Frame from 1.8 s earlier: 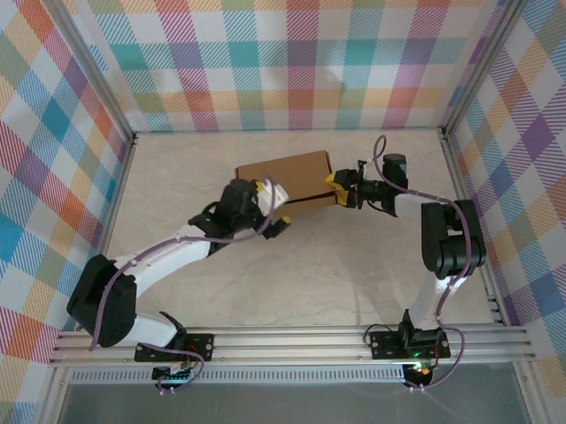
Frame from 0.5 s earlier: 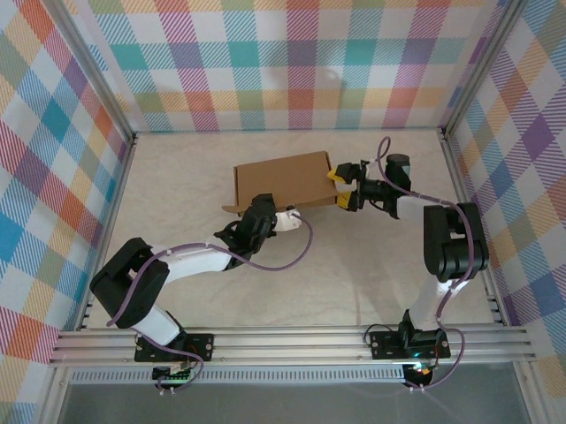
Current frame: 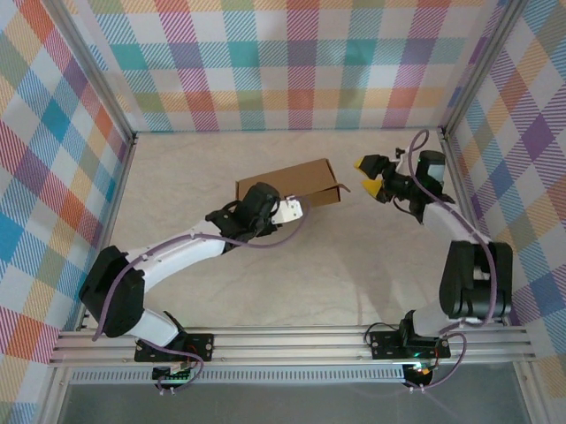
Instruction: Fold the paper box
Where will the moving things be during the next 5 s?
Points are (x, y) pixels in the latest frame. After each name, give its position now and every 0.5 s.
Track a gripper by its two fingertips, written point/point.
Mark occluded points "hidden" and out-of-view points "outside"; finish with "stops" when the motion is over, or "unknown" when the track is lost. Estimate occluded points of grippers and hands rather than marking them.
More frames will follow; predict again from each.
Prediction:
brown cardboard box: (288, 191) (286, 209) (284, 221) (285, 221) (286, 220) (286, 217) (287, 214) stops
robot's left gripper: (274, 198)/(277, 212) (271, 211)/(274, 225) (269, 224)/(271, 236) (271, 223)/(273, 234) (271, 224)/(273, 234) (274, 219)/(276, 228) (276, 216)/(278, 225) (276, 216)/(278, 224) (278, 215)/(281, 224) stops
robot's right gripper: (356, 164)/(365, 180) (349, 180)/(368, 172) (340, 194)/(351, 181) (342, 201)/(346, 196) (344, 198)/(344, 198) (341, 188)/(341, 188) (337, 178)/(338, 178) (338, 180)/(338, 180) (336, 174)/(337, 174) (338, 169)/(338, 169) (339, 175)/(339, 175)

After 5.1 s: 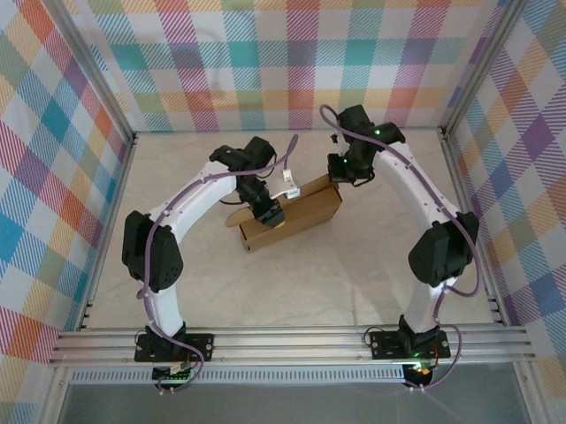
brown cardboard box: (289, 213) (289, 216) (289, 218) (287, 219) (287, 220) (285, 223) (282, 227) (282, 227) (282, 227) (285, 231) (287, 232)
robot's left gripper: (281, 215)/(283, 223) (282, 217)/(285, 223) (278, 217)/(281, 223) (276, 218)/(279, 223) (276, 218)/(279, 223) (276, 212)/(285, 228) (280, 195)/(293, 218) (241, 183)/(268, 203) (220, 219)/(235, 227) (218, 222)/(241, 235) (218, 220)/(240, 235)
robot's right gripper: (339, 177)/(339, 177) (338, 177)/(338, 177) (334, 177)/(334, 177) (332, 180)/(332, 180) (333, 182)/(333, 182) (332, 183)/(333, 183) (328, 185)/(329, 185) stops

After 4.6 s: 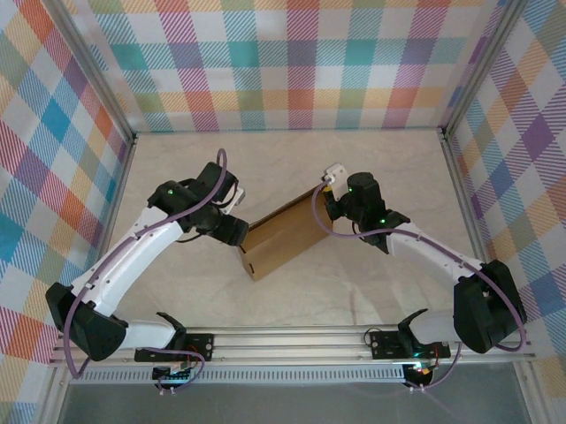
brown cardboard box: (286, 232) (287, 232) (289, 232) (291, 231) (294, 226) (294, 223) (295, 222) (297, 223) (299, 223) stops
robot's left gripper: (218, 220)/(241, 234) (220, 224)/(239, 237) (233, 240)/(235, 241) (239, 233)/(239, 233) (246, 218)/(246, 218) (247, 214)/(247, 214) (249, 211)/(249, 211) (251, 210)/(251, 210) (253, 212)/(253, 212) stops
robot's right gripper: (331, 188)/(331, 188) (331, 188)/(331, 188) (331, 189)/(331, 189) (337, 190)/(337, 189) (345, 192)/(345, 191) (346, 193)/(346, 193) (348, 194)/(348, 194) (350, 194)/(350, 194) (351, 194)/(351, 194) (351, 193)/(352, 193) (341, 202)/(356, 197)

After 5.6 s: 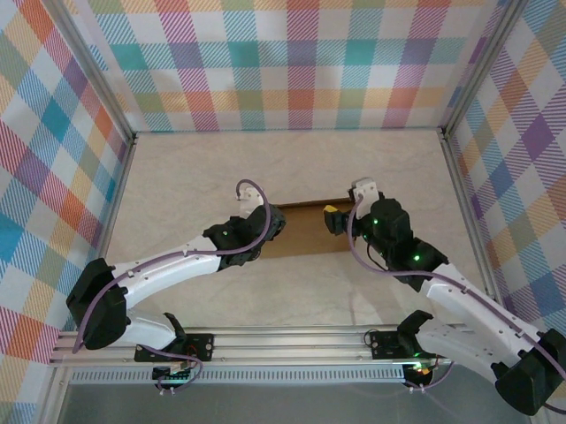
robot's left gripper: (259, 214)/(259, 214) (260, 214)/(260, 214) (259, 214)/(261, 215) (251, 218)/(261, 219) (247, 223)/(278, 228) (251, 221)/(284, 225) (245, 209)/(262, 202) (253, 224)/(261, 219) (254, 227)/(260, 223) stops
robot's right gripper: (334, 204)/(364, 193) (353, 182)/(373, 185) (351, 194)/(362, 196) (352, 194)/(362, 196) (351, 194)/(361, 196) (350, 193)/(361, 195) (350, 193)/(361, 195) (349, 195)/(360, 197) (349, 197)/(361, 199) (350, 198)/(362, 201) (353, 203)/(363, 205)

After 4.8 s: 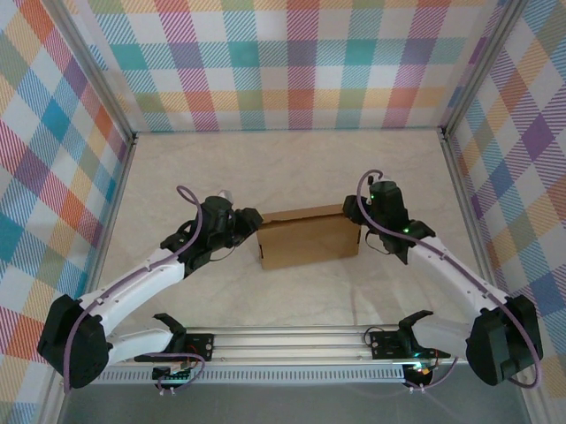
robot's left gripper: (257, 226)/(263, 222) (257, 230)/(263, 226) (257, 231)/(263, 227) (255, 235)/(263, 231) (256, 238)/(261, 236) (263, 233)/(265, 232) stops
robot's right gripper: (352, 201)/(363, 203) (348, 206)/(367, 208) (348, 197)/(376, 198) (300, 215)/(317, 207) (299, 214)/(315, 207) (306, 205)/(329, 199) (360, 192)/(383, 200) (366, 216)/(369, 218) (361, 213)/(372, 224) (367, 211)/(372, 216) (357, 203)/(374, 212)

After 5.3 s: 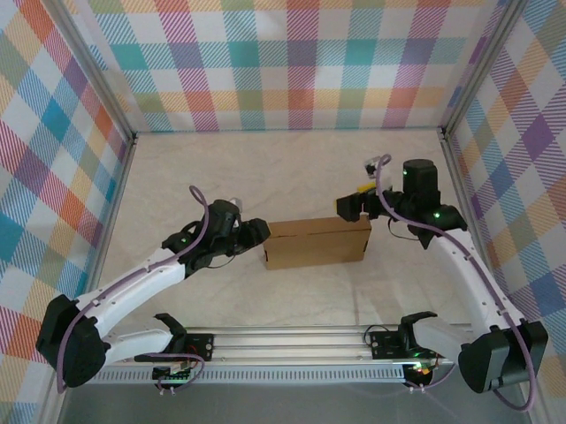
brown cardboard box: (316, 241) (319, 240) (318, 244) (316, 242) (315, 235) (314, 228) (309, 217) (303, 204) (300, 197) stops
robot's left gripper: (256, 238)/(270, 233) (241, 230)/(270, 221) (224, 219)/(252, 208) (224, 225)/(252, 214) (224, 227)/(252, 216) (224, 229)/(252, 219) (204, 225)/(231, 211) (201, 228)/(227, 212) (187, 205)/(215, 195) (171, 208)/(203, 207) (170, 209)/(201, 209)
robot's right gripper: (337, 200)/(360, 189) (320, 230)/(326, 200) (312, 238)/(312, 210) (309, 235)/(309, 204) (313, 247)/(311, 225) (313, 237)/(312, 220) (299, 199)/(301, 182) (295, 208)/(298, 180) (310, 201)/(328, 173) (370, 199)/(401, 192) (374, 209)/(403, 208)

